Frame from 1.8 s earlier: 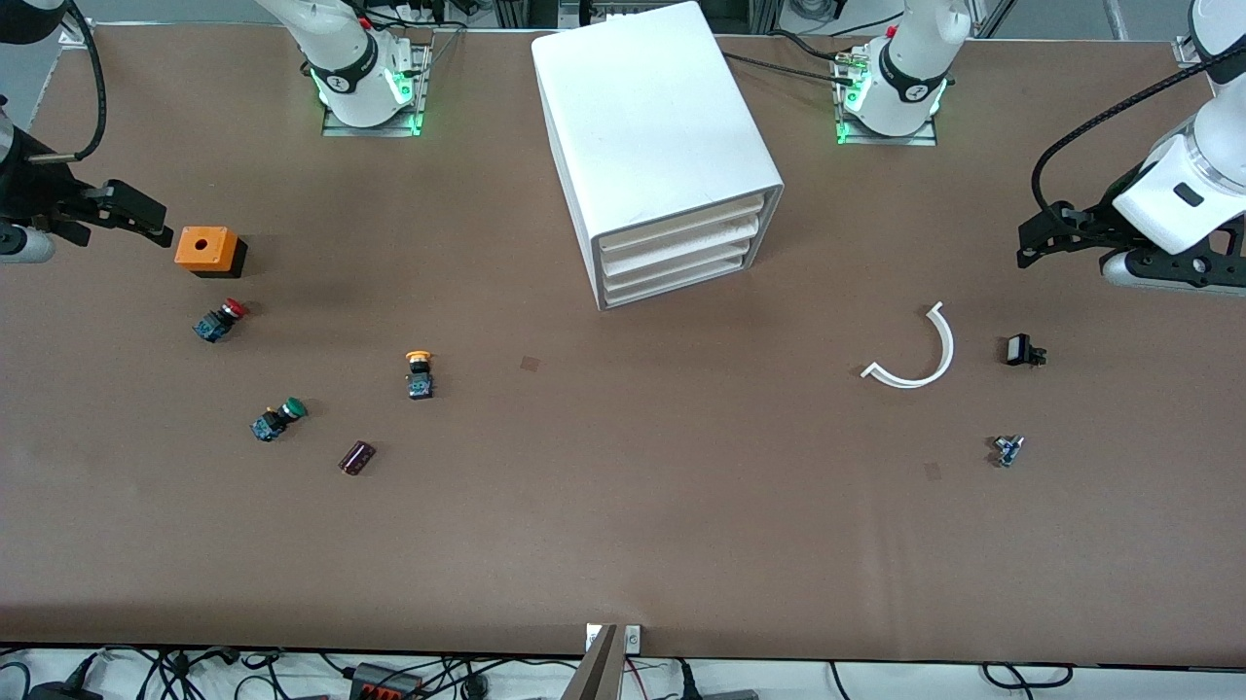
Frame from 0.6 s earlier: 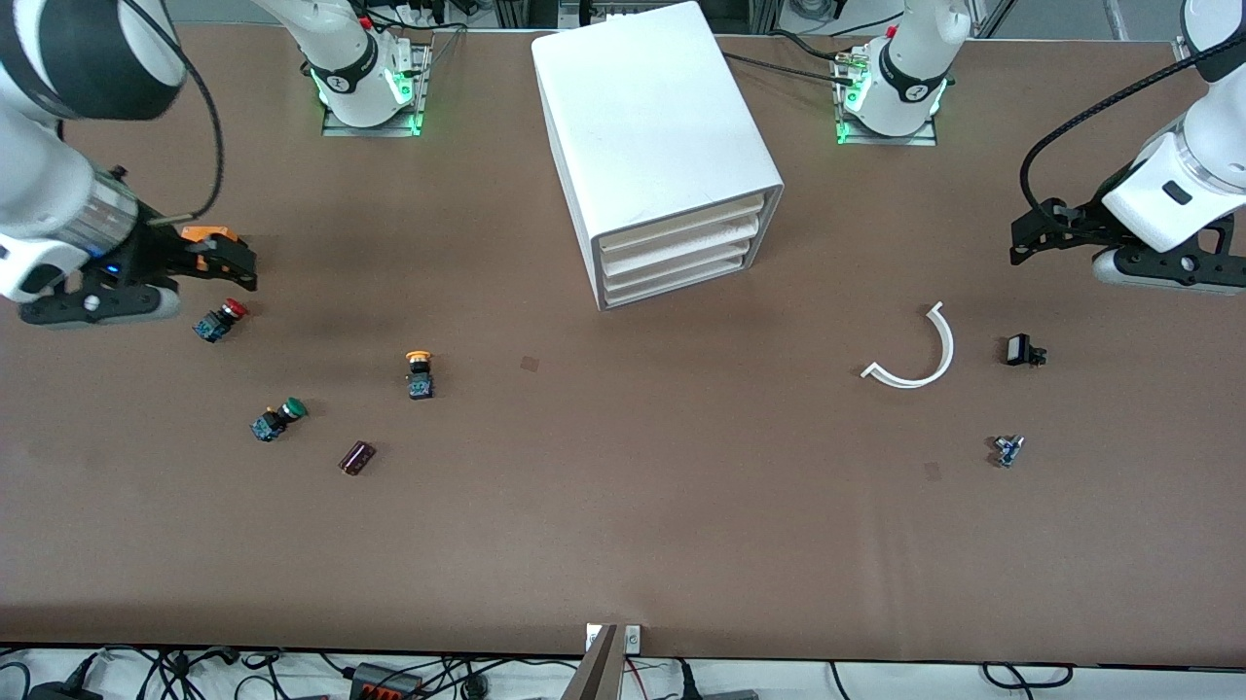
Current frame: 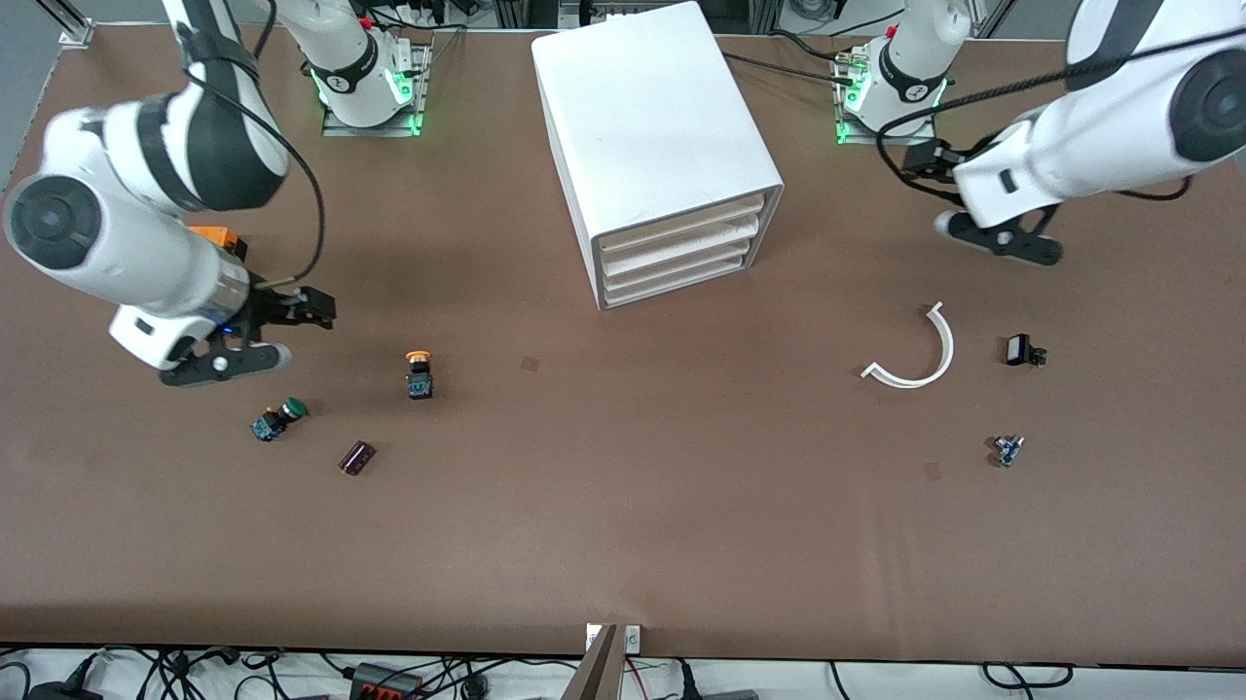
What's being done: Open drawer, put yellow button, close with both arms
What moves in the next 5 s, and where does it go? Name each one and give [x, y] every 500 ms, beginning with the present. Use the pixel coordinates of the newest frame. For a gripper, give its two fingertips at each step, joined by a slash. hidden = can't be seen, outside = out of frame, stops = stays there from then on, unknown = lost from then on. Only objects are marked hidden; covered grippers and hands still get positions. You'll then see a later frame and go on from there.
yellow push button: [419, 373] [419, 373] [419, 373] [419, 373] [419, 373] [419, 373] [419, 373] [417, 375] [414, 378] [470, 339] [575, 295]
white drawer: [656, 140] [656, 140] [656, 140] [656, 140] [656, 140] [656, 140] [656, 140] [662, 159] [677, 207] [687, 238] [689, 245]
robot's left gripper: [905, 173]/[969, 194] [814, 197]/[849, 230] [757, 218]/[766, 253] [739, 216]/[742, 238] [731, 210]/[731, 232] [721, 205]/[720, 221] [718, 212]/[717, 217] [721, 229]/[721, 234] [735, 279]/[735, 284] [757, 314]/[757, 320] [781, 322]/[788, 344]
robot's right gripper: [260, 335]/[325, 324] [330, 369]/[387, 357] [367, 376]/[419, 364] [380, 376]/[430, 364] [385, 373]/[434, 362] [389, 374]/[431, 365] [395, 378]/[433, 371] [403, 386]/[425, 382] [392, 402]/[416, 396] [436, 376]/[463, 365] [572, 294]/[601, 284]

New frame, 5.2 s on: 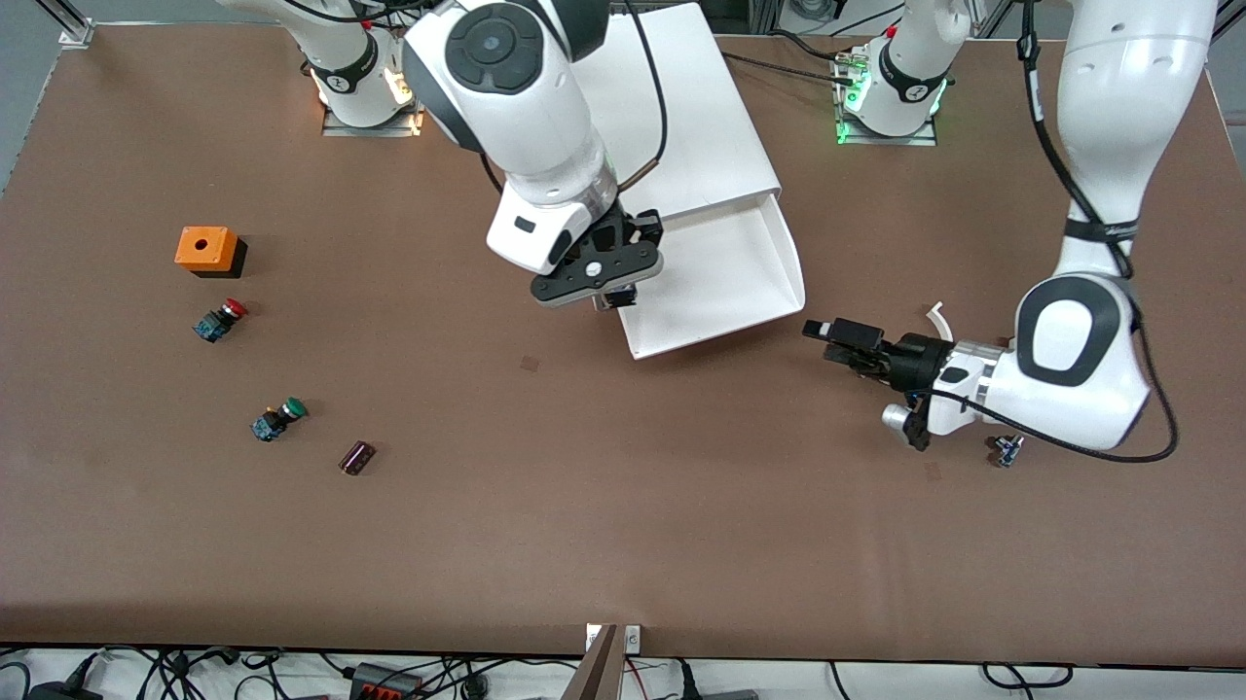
yellow push button: [617, 284] [668, 280] [677, 278] [686, 276] [693, 274] hidden [689, 270] [689, 270] [689, 270] [687, 266] [670, 220]
white drawer: [689, 245] [689, 245] [689, 245] [689, 245] [689, 245] [689, 245] [689, 245] [689, 245] [689, 245] [687, 240] [671, 189]
robot's left gripper: [803, 328]/[822, 350] [875, 329]/[920, 349] [949, 342]/[1014, 354] [960, 345]/[1029, 355] [959, 346]/[1027, 355] [959, 346]/[1027, 355] [905, 352]/[973, 351] [788, 362]/[852, 355] [725, 368]/[784, 360] [703, 343]/[759, 334] [687, 287]/[744, 279]
robot's right gripper: [601, 286]/[630, 277] [651, 285]/[678, 278] [671, 274]/[697, 267] [674, 278]/[699, 271] [674, 277]/[702, 269] [653, 286]/[716, 272] [544, 328]/[615, 322] [334, 373]/[405, 378] [209, 391]/[281, 399] [102, 370]/[175, 378] [40, 316]/[121, 321]

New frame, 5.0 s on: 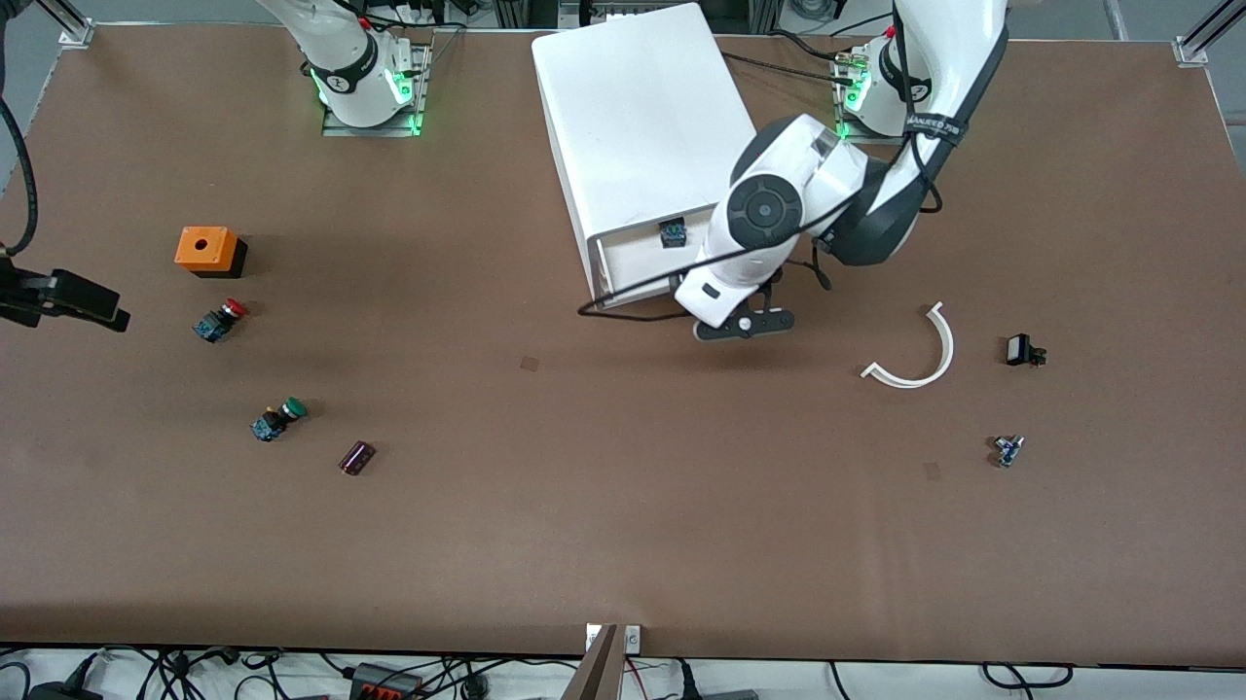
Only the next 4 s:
white drawer: [672, 191] [658, 148] stops
robot's left gripper: [688, 289]/[745, 281] [672, 248]/[728, 242] [672, 246]/[728, 239] [685, 260]/[743, 251] [821, 301]/[888, 296] [946, 301]/[1019, 311] [1029, 265]/[1110, 269] [1017, 242]/[1096, 247] [1023, 253]/[1104, 260]
robot's right gripper: [41, 318]/[122, 323] [48, 292]/[129, 297] [69, 269]/[146, 273] [73, 268]/[151, 271] [79, 268]/[157, 271] stops

